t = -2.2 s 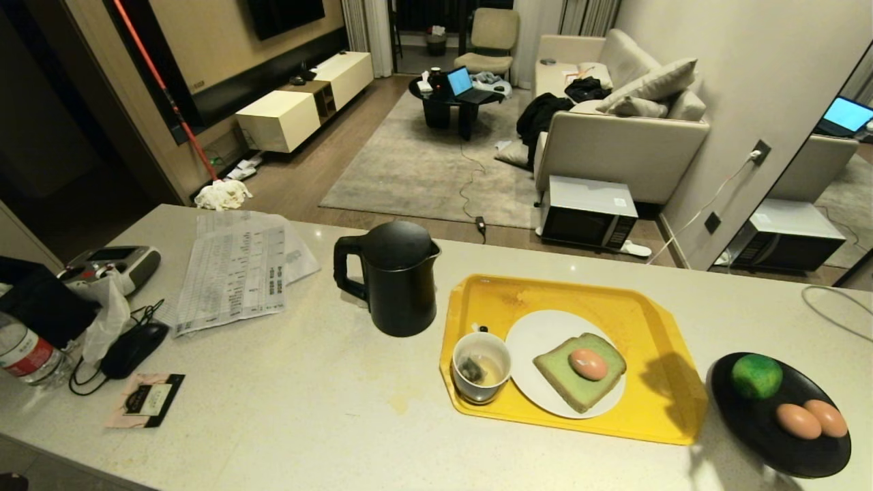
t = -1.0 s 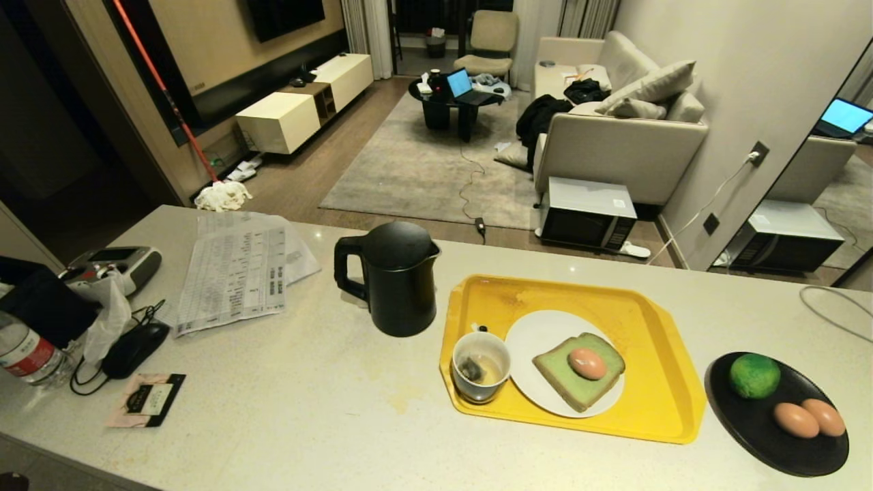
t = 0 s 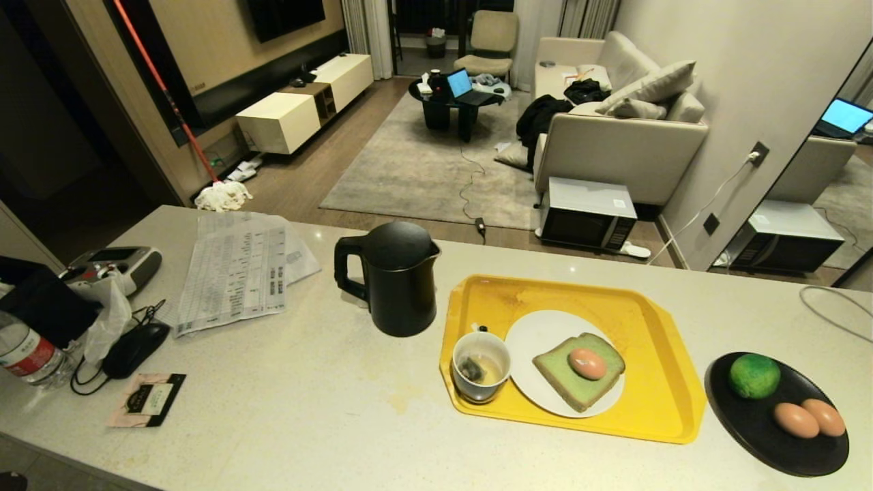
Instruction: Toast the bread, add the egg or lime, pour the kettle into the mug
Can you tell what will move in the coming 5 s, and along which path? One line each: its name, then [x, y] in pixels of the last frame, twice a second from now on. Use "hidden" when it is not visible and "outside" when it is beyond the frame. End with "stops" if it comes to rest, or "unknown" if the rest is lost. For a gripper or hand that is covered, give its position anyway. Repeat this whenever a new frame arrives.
black electric kettle: [394, 278] [394, 278] [394, 278] [394, 278] [394, 278] [393, 272] [392, 265] [391, 263] [428, 260] [430, 261] [396, 265]

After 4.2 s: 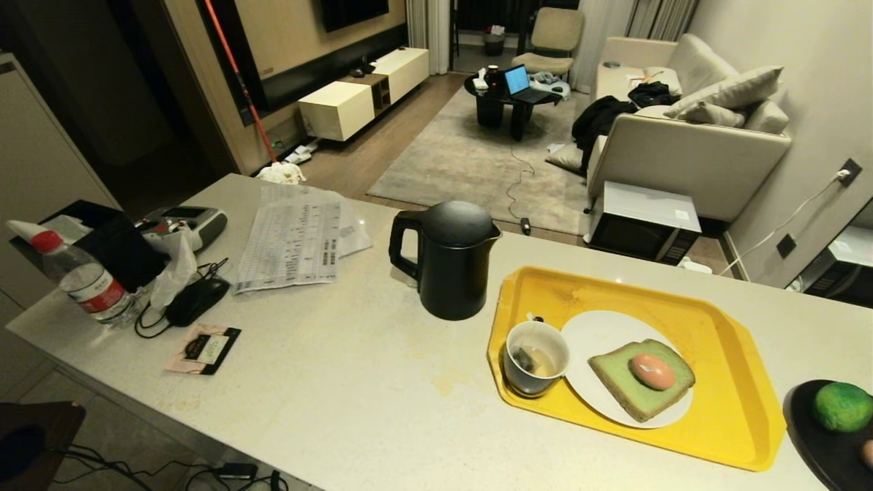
black electric kettle: [450, 258] [416, 262] [382, 267] [368, 269] [368, 269] [366, 263] [362, 252] [359, 237] [357, 228] stops
robot's left gripper: outside outside outside outside outside outside outside outside outside outside [59, 312]

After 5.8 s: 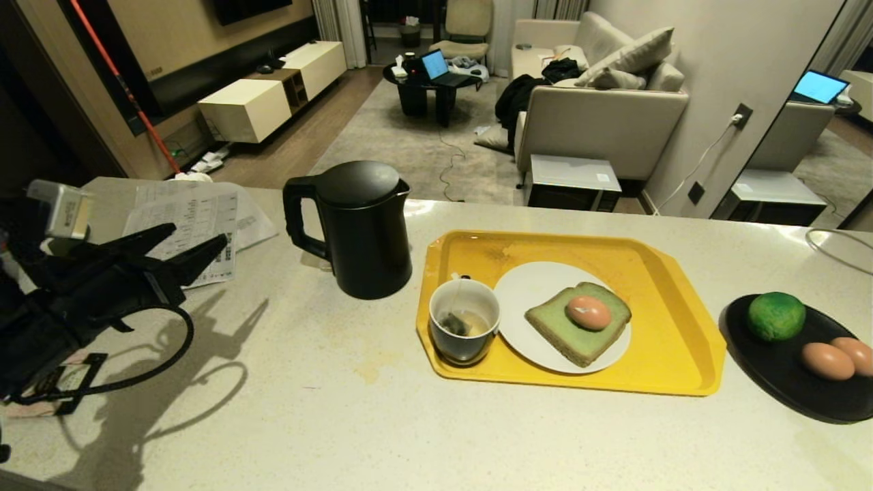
black electric kettle: [357, 228] [357, 228] [357, 228] [358, 228] [360, 228] [363, 228] [342, 226] [301, 200] [258, 157] [270, 129] [294, 132]
robot's left gripper: [185, 245] [226, 233] [267, 229] [283, 210] [308, 211] [311, 208] [300, 198] [256, 166] [201, 119] [213, 68] [239, 73]

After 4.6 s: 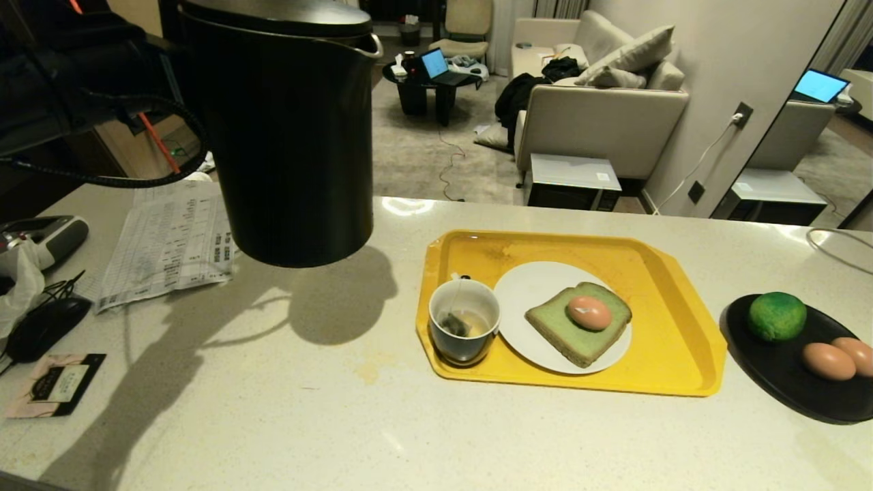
black electric kettle: [277, 125] [297, 137] [296, 174] [312, 181] [339, 197] [360, 215] [361, 226] [362, 221] [358, 207] [354, 192] [354, 182]
robot's left gripper: [225, 63] [237, 73] [239, 111] [271, 103] [308, 124] [336, 145] [340, 153] [350, 150] [342, 135] [335, 110] [337, 94]

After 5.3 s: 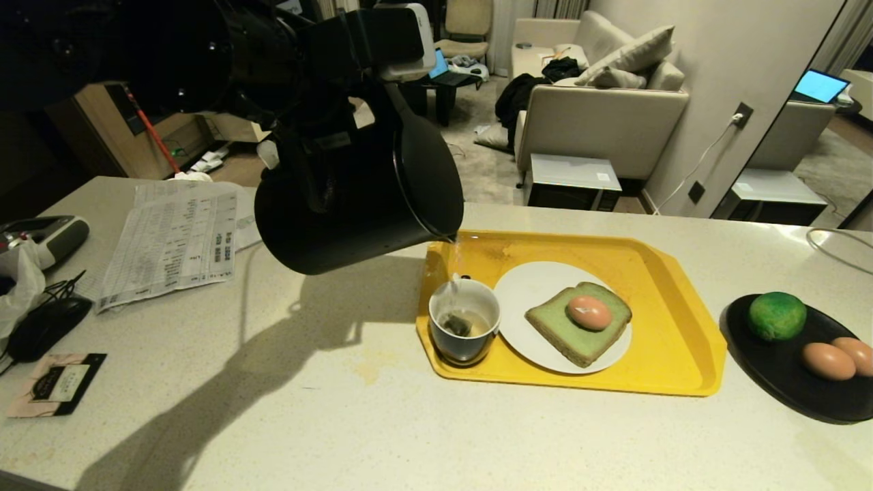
black electric kettle: [357, 180] [362, 177] [355, 176] [359, 179] [366, 177] [370, 176] [374, 169] [345, 159] [317, 150] [305, 150] [326, 170]
robot's left gripper: [339, 91] [343, 88] [345, 85] [349, 87] [355, 89] [357, 89] [349, 79] [266, 41] [229, 74] [232, 89] [264, 129]

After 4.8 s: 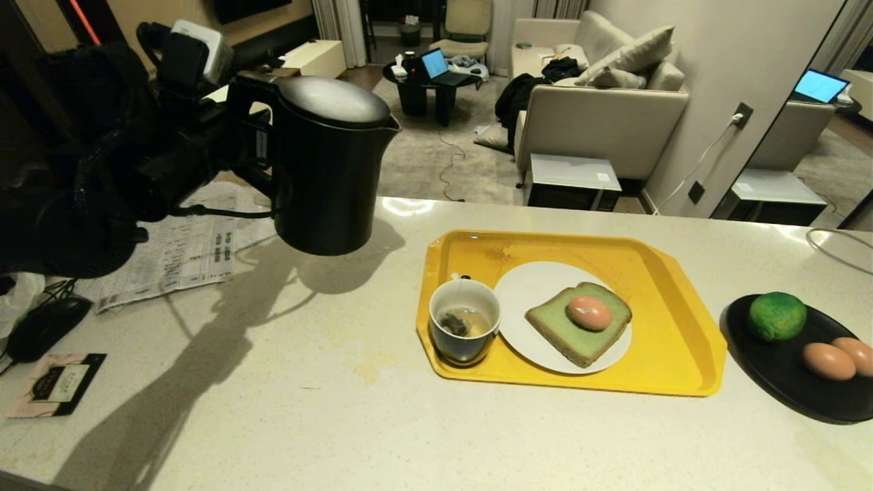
black electric kettle: [319, 161] [337, 184] [344, 205] [349, 225] [347, 227] stops
robot's left gripper: [252, 115] [275, 142] [291, 172] [291, 190] [289, 197] [288, 200] [286, 218] [271, 232] [251, 236] [229, 202] [173, 62]

